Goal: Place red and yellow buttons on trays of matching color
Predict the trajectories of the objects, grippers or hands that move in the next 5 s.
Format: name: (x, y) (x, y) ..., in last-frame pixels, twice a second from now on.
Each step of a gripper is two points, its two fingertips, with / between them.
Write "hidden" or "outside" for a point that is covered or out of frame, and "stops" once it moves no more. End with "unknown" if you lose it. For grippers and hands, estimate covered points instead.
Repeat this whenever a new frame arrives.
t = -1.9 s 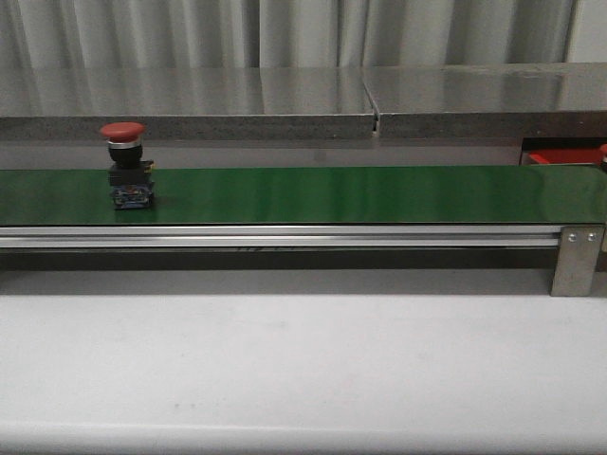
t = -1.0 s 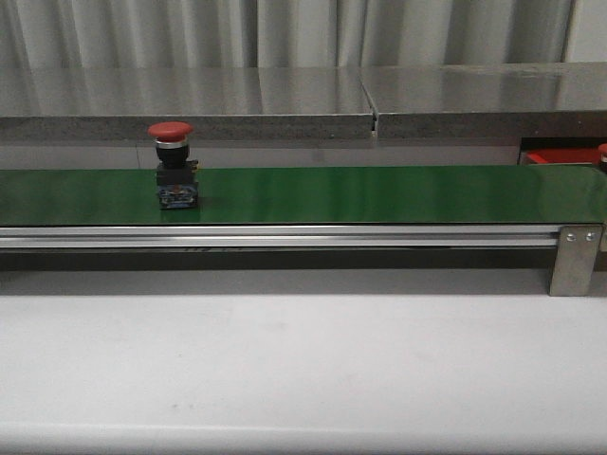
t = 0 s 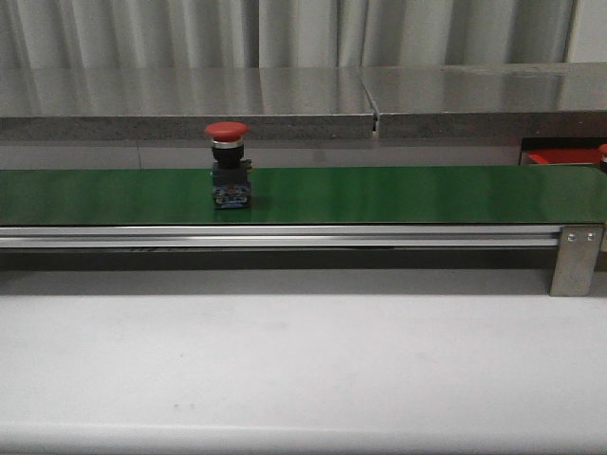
red push button: (230, 165) (255, 165) (282, 165) (310, 165) (337, 164) (364, 164) (391, 164) (415, 164) (457, 128) (508, 76) hidden
yellow push button: hidden hidden hidden (8, 178) (24, 173) (40, 168) (60, 165) (85, 165) (111, 164) (137, 164) (164, 164)
robot's right gripper: outside outside outside outside outside (536, 17)/(599, 16) (438, 80)/(495, 75) (408, 132)/(455, 129) (416, 126)/(447, 124) (591, 29)/outside outside

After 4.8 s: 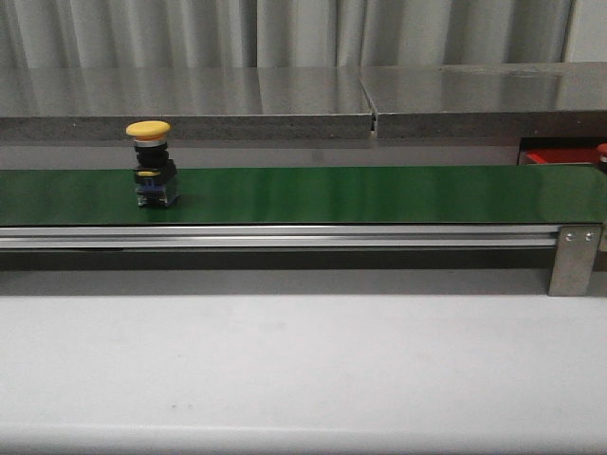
yellow push button: (153, 164) (180, 164) (207, 164) (233, 164) (260, 163) (286, 163) (316, 163) (345, 163) (374, 162) (400, 162) (421, 161)
robot's right gripper: outside outside outside outside outside outside outside (563, 3)/outside (481, 90)/(536, 91) (412, 133)/(457, 132) (409, 153)/(434, 151)

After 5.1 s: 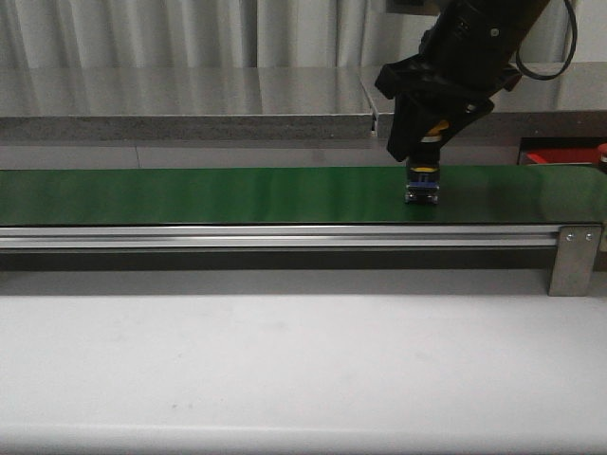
yellow push button: (425, 160) (438, 113) (554, 79) hidden hidden hidden hidden hidden hidden hidden hidden
robot's right gripper: (408, 152)/(434, 150) (411, 119)/(438, 117) (527, 55)/(558, 57) outside outside outside outside outside outside stops

